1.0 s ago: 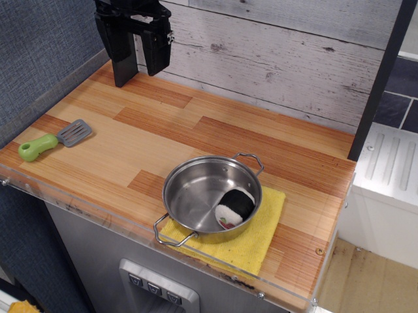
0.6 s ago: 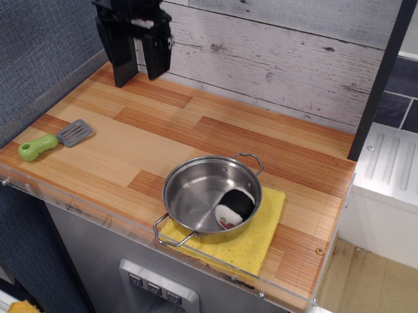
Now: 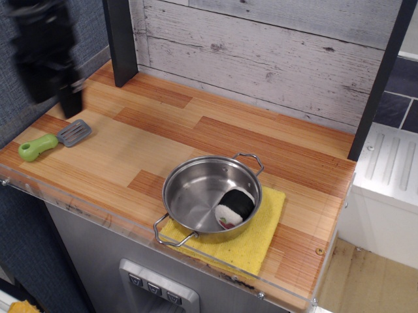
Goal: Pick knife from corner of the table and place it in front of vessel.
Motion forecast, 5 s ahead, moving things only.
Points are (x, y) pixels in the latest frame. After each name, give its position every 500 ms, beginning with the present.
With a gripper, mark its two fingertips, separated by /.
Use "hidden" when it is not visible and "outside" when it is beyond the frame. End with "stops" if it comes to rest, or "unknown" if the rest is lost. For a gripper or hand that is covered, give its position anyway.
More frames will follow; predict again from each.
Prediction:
toy spatula with green handle and grey blade: (56, 140) (56, 141) (56, 143) (67, 135) (123, 87) (233, 75) (270, 121) (282, 146) stops
black robot gripper: (39, 100)/(72, 116) (27, 135)/(60, 151) (34, 146)/(60, 159) (50, 142)/(65, 150) (106, 96)/(123, 102) (219, 86)/(240, 90) (255, 132)/(276, 138) (266, 157)/(290, 165) (266, 142)/(312, 156) (206, 94)/(251, 106) (170, 66)/(214, 76)

